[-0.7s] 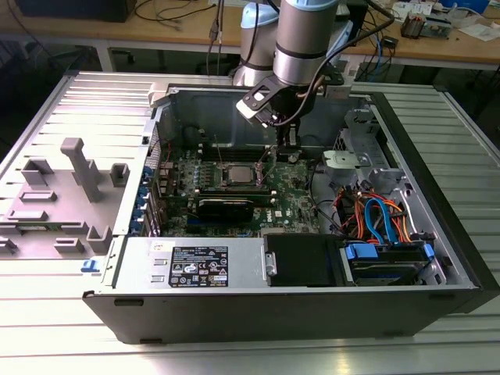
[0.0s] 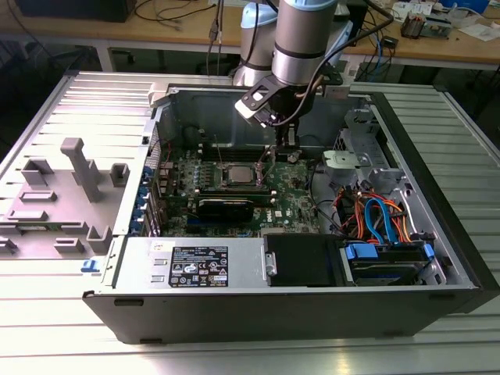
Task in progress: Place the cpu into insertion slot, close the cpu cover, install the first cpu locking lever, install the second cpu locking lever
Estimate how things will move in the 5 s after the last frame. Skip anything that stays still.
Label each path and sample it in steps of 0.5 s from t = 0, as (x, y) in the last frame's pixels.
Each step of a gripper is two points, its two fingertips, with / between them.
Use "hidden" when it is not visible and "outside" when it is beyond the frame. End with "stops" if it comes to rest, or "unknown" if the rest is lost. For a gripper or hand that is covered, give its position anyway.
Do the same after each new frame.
gripper: (280, 160)/(280, 160) (279, 160)/(279, 160) (279, 160)/(279, 160) (277, 160)/(277, 160) (277, 160)/(277, 160) (276, 160)/(276, 160) (276, 160)/(276, 160) (275, 160)/(275, 160) (272, 160)/(272, 160) (271, 160)/(271, 160) (268, 160)/(268, 160)

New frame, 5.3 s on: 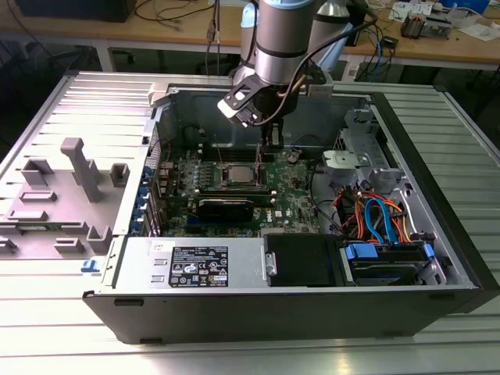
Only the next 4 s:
metal CPU socket cover: (259, 164) (254, 167) (250, 169) (245, 172) (241, 174) stops
gripper: (266, 160)/(266, 160) (265, 160)/(265, 160) (265, 160)/(265, 160) (265, 160)/(265, 160) (260, 160)/(260, 160) (251, 160)/(251, 159) (245, 160)/(245, 159) (241, 159)/(241, 159) (241, 159)/(241, 159)

